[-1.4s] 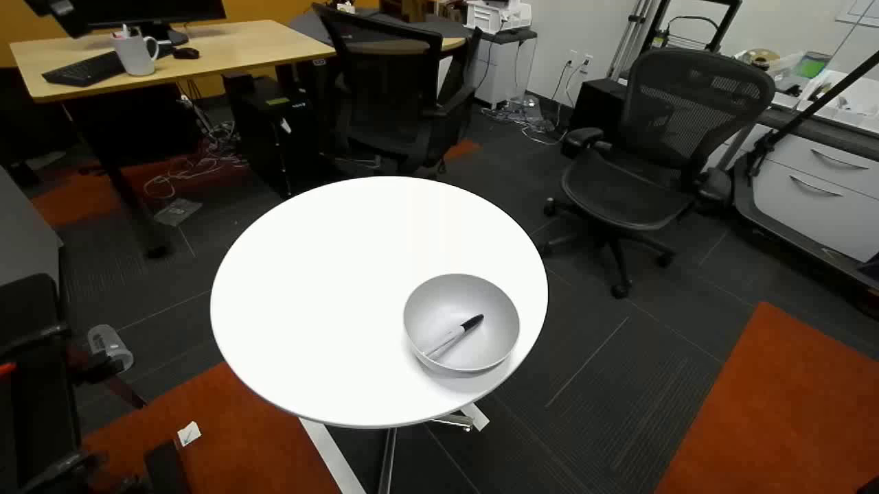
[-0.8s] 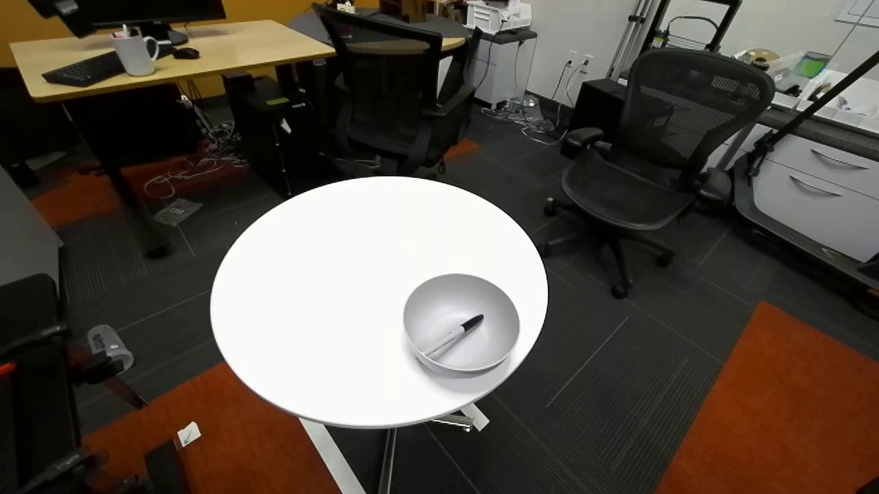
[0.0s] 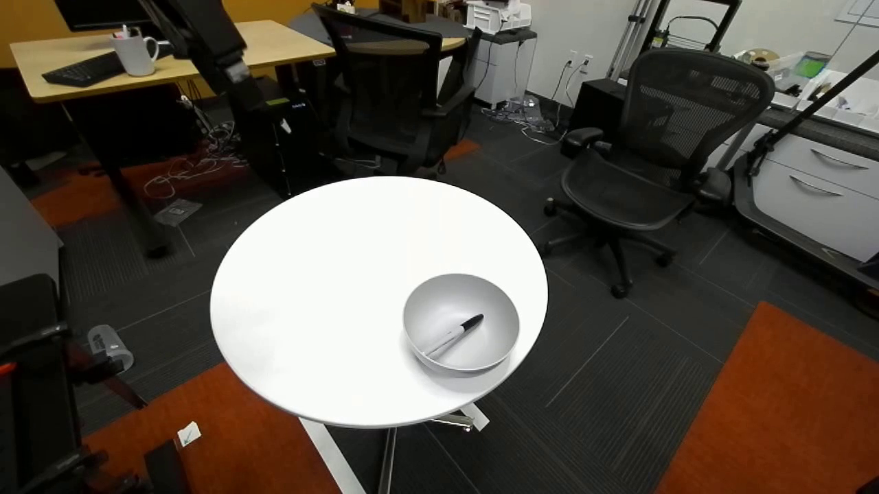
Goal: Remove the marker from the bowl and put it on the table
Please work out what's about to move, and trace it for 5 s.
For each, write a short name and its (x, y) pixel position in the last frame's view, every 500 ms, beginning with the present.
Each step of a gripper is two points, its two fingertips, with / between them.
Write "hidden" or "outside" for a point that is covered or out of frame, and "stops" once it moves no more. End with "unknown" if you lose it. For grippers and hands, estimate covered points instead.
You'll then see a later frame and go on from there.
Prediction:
gripper: (259, 100)/(228, 88) (352, 170)/(306, 148) (367, 173)/(320, 151) (390, 218)/(340, 192) (421, 278)/(368, 251) (441, 307)/(392, 277) (466, 314)/(418, 285) (483, 328)/(436, 300) (488, 344)/(443, 315) (480, 347)/(450, 327) (475, 339)/(468, 334)

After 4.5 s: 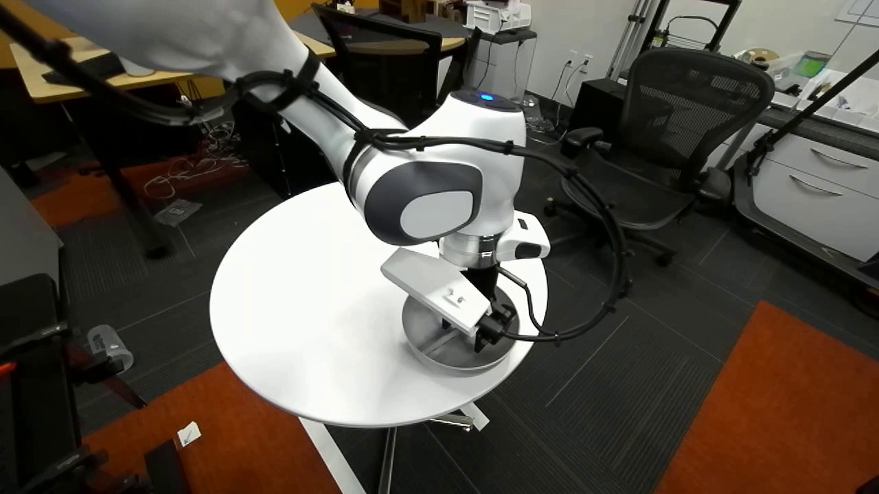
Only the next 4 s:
grey marker with black cap: (453, 336) (461, 337) (462, 314) (427, 227) (325, 209) (289, 252) (297, 279) (301, 288) (301, 288)
gripper: (480, 347)/(449, 326) (475, 339)/(468, 334) (484, 315)/(476, 311) (450, 224)/(442, 220) (343, 210)/(337, 207) (304, 252)/(299, 248) (314, 277)/(309, 271) (330, 268)/(308, 250) (276, 205)/(246, 186)

